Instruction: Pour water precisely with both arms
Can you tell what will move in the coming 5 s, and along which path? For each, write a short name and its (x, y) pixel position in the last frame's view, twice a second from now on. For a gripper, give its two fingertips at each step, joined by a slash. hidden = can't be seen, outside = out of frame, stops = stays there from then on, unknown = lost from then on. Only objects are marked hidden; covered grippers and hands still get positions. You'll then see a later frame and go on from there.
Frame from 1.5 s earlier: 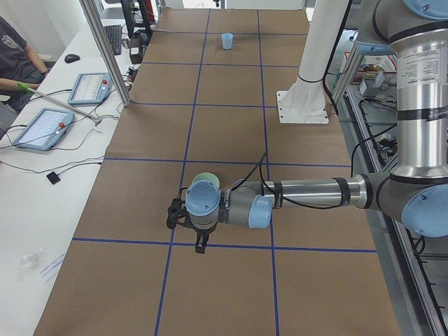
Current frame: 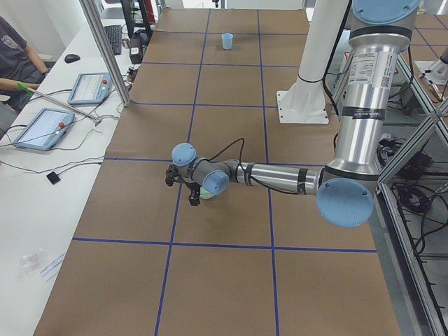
light green bowl: (206, 186) (202, 167) (198, 148) (205, 124) (215, 98) (214, 96) (212, 100) stops
robot's left gripper: (198, 202)/(203, 184) (204, 200)/(206, 190) (199, 173)/(199, 173) (209, 119)/(209, 119) (219, 101)/(219, 100) (215, 104)/(215, 104) (215, 106)/(215, 105) (214, 106)/(214, 106) (214, 106)/(213, 101) (209, 102)/(207, 93) (209, 112)/(206, 101)
robot's right gripper: (219, 8)/(216, 3) (219, 8)/(215, 3) (218, 7)/(215, 2) (219, 6)/(215, 1) (219, 6)/(215, 1) (219, 6)/(216, 1) (219, 6)/(216, 1) (219, 7)/(216, 2) (219, 7)/(216, 2) (221, 13)/(216, 9) (229, 22)/(222, 18)

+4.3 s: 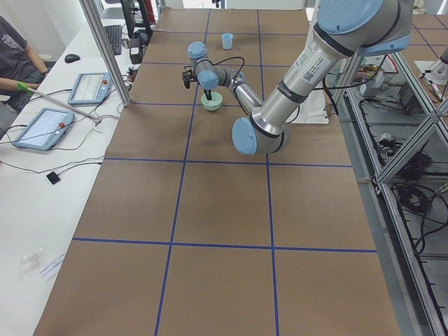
robot's left gripper: (211, 100)/(209, 93) (210, 110)/(207, 99) (208, 114)/(205, 103) stops
robot's right gripper: (219, 8)/(216, 3) (226, 20)/(219, 16) (234, 22)/(227, 18) (236, 26)/(229, 23) (237, 33)/(230, 29) (236, 38)/(229, 34) (234, 41)/(227, 36) (231, 43)/(224, 38) stops

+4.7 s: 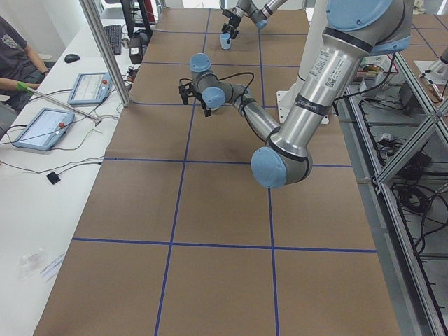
light blue cup: (225, 41) (219, 47) (212, 52) (208, 59) (212, 69) (215, 77) (213, 80) (212, 83) (213, 85) (212, 82) (212, 79)
robot's left gripper: (207, 116)/(204, 104) (207, 116)/(204, 104) (206, 119)/(203, 107) (203, 141)/(204, 126) (201, 156)/(203, 140) (201, 160)/(202, 144) (202, 161)/(203, 145) stops
robot's right gripper: (229, 44)/(223, 39) (226, 44)/(221, 40) (213, 48)/(209, 44) (210, 63)/(205, 58) (215, 79)/(210, 71) (219, 84)/(212, 76) (216, 86)/(208, 78) (217, 86)/(208, 80) (216, 86)/(207, 80) (217, 81)/(208, 75) (216, 79)/(207, 74)

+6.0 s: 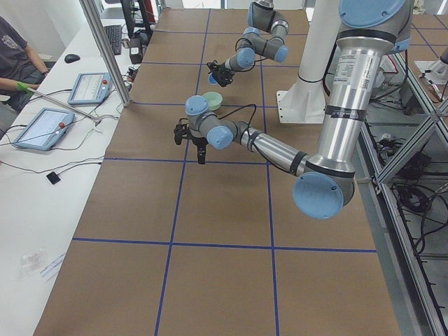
light blue cup: (214, 78) (217, 62) (220, 46) (221, 38) (221, 37) (219, 38) stops
robot's left gripper: (203, 163)/(204, 147) (202, 159)/(204, 143) (203, 158)/(204, 142) (203, 156)/(204, 139) (204, 153)/(205, 137) (204, 153)/(205, 136) (205, 152)/(205, 135) (205, 152)/(205, 135) (205, 152)/(205, 136) (204, 138)/(203, 123) (209, 120)/(206, 106)
robot's right gripper: (219, 81)/(212, 72) (219, 68)/(215, 60) (221, 47)/(218, 41) (223, 37)/(221, 32) (221, 38)/(221, 34) (219, 40)/(219, 36) (220, 42)/(220, 36) (220, 42)/(220, 36) (221, 40)/(221, 34) (221, 32)/(221, 27) (216, 19)/(216, 14)

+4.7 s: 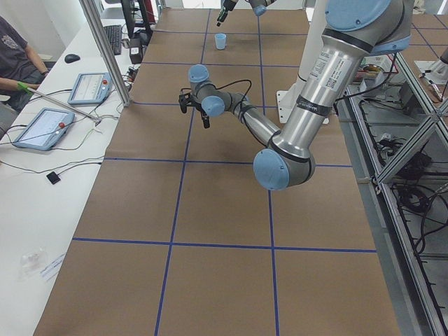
light green bowl: hidden (211, 102) (211, 102) (210, 102) (208, 102) (205, 102) (208, 131) (212, 171) (213, 195) (211, 198) (211, 198)
robot's left gripper: (207, 128)/(205, 113) (210, 116)/(208, 103) (216, 114)/(215, 103) (216, 113)/(215, 103) (214, 107)/(214, 106) (207, 112)/(206, 112) (210, 161)/(210, 160) (214, 193)/(214, 193) (212, 203)/(212, 203) (203, 203)/(205, 190) (188, 197)/(195, 176)
robot's right gripper: (219, 26)/(219, 21) (215, 13)/(214, 8) stops

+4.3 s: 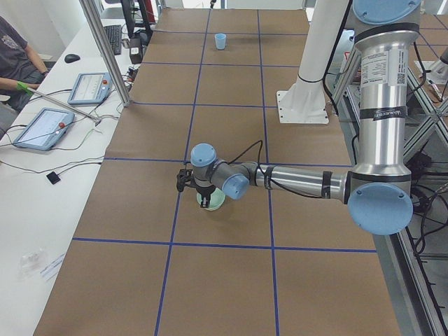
robot's left gripper: (207, 205)/(208, 200) (193, 195)/(198, 174) (185, 212)/(193, 190) (190, 234)/(196, 210) (193, 240)/(198, 216) (195, 238)/(200, 214) (193, 234)/(196, 210) (187, 229)/(191, 205) (187, 233)/(192, 209) (188, 233)/(192, 208) (190, 231)/(193, 207)

